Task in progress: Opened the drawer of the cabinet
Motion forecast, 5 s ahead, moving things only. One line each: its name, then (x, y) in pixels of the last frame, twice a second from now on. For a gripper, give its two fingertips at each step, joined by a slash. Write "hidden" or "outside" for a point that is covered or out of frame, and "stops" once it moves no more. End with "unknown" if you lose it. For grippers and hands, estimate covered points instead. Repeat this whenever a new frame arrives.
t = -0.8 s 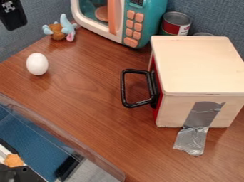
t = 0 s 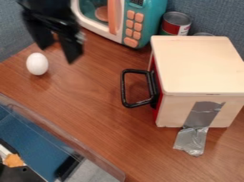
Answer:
wooden drawer with red front and black handle: (183, 85) (183, 85) (183, 85) (183, 85) (183, 85) (183, 85) (183, 85) (165, 85) (145, 84) (137, 84) (132, 85)
black robot gripper: (45, 49)/(74, 62) (81, 65)/(111, 75) (94, 72)/(125, 79) (103, 81)/(135, 86) (107, 87)/(134, 91) (108, 93)/(130, 96) (110, 98)/(125, 100) (97, 99)/(106, 101) (79, 98)/(87, 100) (71, 98)/(79, 100) (65, 99)/(74, 101)

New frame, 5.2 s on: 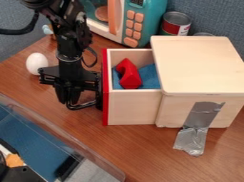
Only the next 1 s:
black robot gripper: (63, 103)/(74, 104) (65, 81)/(92, 89) (75, 50)/(104, 64)

